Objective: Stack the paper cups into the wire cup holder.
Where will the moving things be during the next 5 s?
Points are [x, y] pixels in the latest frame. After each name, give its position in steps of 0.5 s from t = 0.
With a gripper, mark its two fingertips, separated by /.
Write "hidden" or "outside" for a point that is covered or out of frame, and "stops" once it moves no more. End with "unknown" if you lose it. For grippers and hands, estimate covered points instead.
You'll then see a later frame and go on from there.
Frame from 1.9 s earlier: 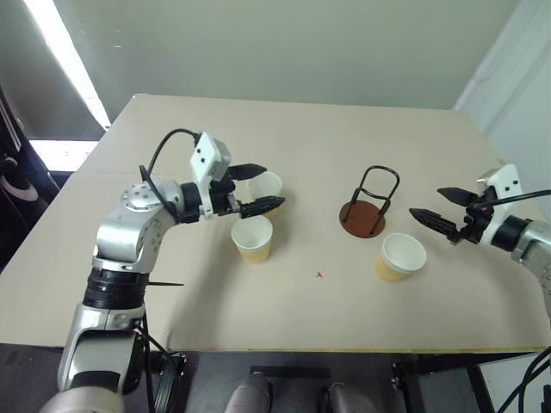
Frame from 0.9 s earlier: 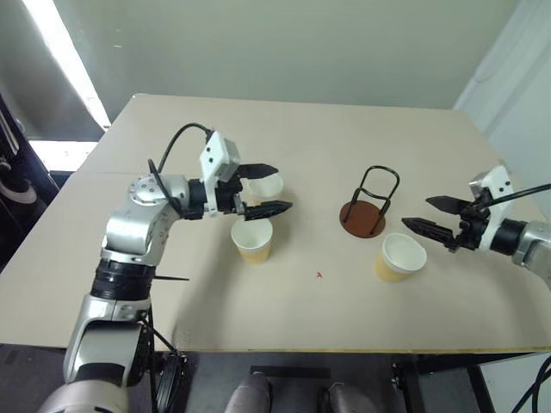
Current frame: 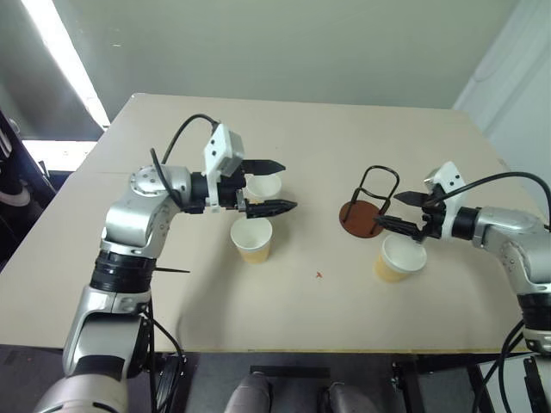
wire cup holder with brown base: [367, 206] [368, 206] [354, 204] [327, 220] [321, 259] stops
yellow paper cup: [400, 257] [400, 257] [400, 257] [400, 257] [400, 257] [400, 257] [400, 257] [400, 257] [399, 257] [401, 256] [397, 214]
left gripper: [286, 169]/[298, 204] [288, 173]/[299, 209] [276, 199]/[279, 238] [272, 219]/[267, 263] [270, 229]/[260, 278] [258, 243]/[247, 292] [266, 239]/[257, 287] [274, 235]/[265, 283] [279, 233]/[270, 282] [278, 234]/[270, 282] [259, 225]/[254, 270]
right gripper: [393, 196]/[374, 219] [381, 201]/[379, 205] [370, 199]/[367, 205] [345, 216]/[343, 222] [339, 253]/[337, 261] [340, 256]/[338, 264] [350, 251]/[348, 283] [378, 248]/[373, 287] [391, 248]/[390, 287] [399, 261]/[393, 276] [402, 221]/[388, 235]

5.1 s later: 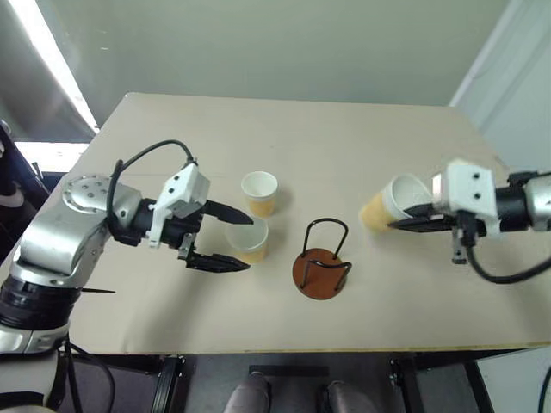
yellow paper cup: [396, 204] [362, 216] [352, 225] [341, 240] [330, 258] stops
yellow paper cup: [248, 239] [248, 239] [248, 239] [248, 239] [248, 239] [248, 239] [248, 239] [247, 239] [243, 238] [255, 236] [280, 204]
left gripper: [254, 223]/[251, 267] [257, 217]/[252, 262] [257, 217]/[253, 261] [258, 215]/[255, 260] [258, 211]/[254, 258] [251, 210]/[246, 255] [254, 218]/[247, 260] [251, 230]/[243, 264] [242, 248]/[241, 257] [253, 244]/[257, 257] [273, 211]/[282, 227]
right gripper: [403, 211]/[387, 225] [370, 225]/[356, 243] [359, 235]/[348, 251] [346, 229]/[340, 251] [331, 205]/[333, 240] [340, 203]/[344, 239] [351, 204]/[355, 239] [352, 202]/[355, 237] [356, 201]/[358, 234] [366, 205]/[370, 242] [371, 206]/[376, 259]

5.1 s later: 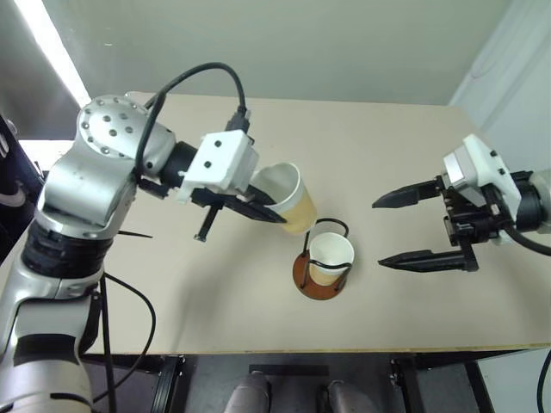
yellow paper cup: [285, 198] [304, 205] [324, 218] [333, 228] [333, 238] [334, 255] stops
left gripper: [277, 204]/[287, 221] [297, 211]/[305, 228] [317, 222]/[322, 239] [326, 233]/[328, 249] [328, 240]/[325, 256] [341, 231]/[324, 256] [333, 174]/[316, 215] [278, 163]/[268, 195] [279, 168]/[266, 201] [276, 173]/[263, 206] [268, 179]/[260, 201]
right gripper: [372, 206]/[377, 262] [378, 207]/[382, 262] [387, 205]/[388, 262] [398, 188]/[396, 250] [404, 174]/[400, 239] [402, 173]/[398, 239] [397, 172]/[393, 235] [387, 171]/[385, 231] [392, 172]/[389, 231] [392, 158]/[388, 218] [392, 147]/[385, 205]

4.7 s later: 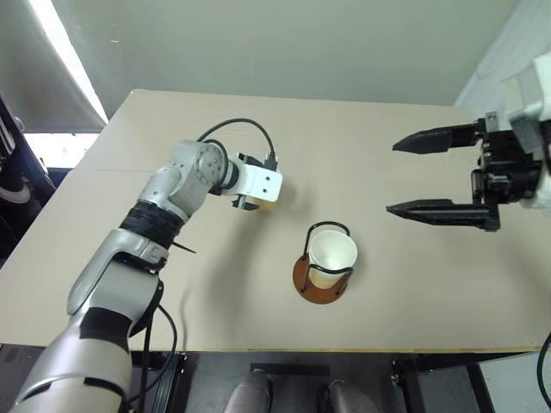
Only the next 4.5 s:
yellow paper cup: [264, 189] hidden hidden hidden [343, 204] [340, 220] [337, 226] [333, 229] [334, 247] [333, 251]
left gripper: [273, 175]/[260, 207] [265, 183]/[259, 197] [277, 190]/[275, 199] [302, 198]/[303, 210] [327, 206]/[330, 220] [327, 222]/[327, 236] [326, 229]/[325, 242] [324, 232]/[320, 245] [343, 225]/[315, 256] [377, 143]/[368, 190]
right gripper: [392, 148]/[386, 208] [393, 146]/[384, 202] [401, 147]/[394, 206] [414, 151]/[409, 218] [427, 154]/[425, 229] [430, 159]/[426, 230] [431, 158]/[426, 227] [432, 153]/[425, 222] [433, 151]/[425, 219] [426, 151]/[409, 196]

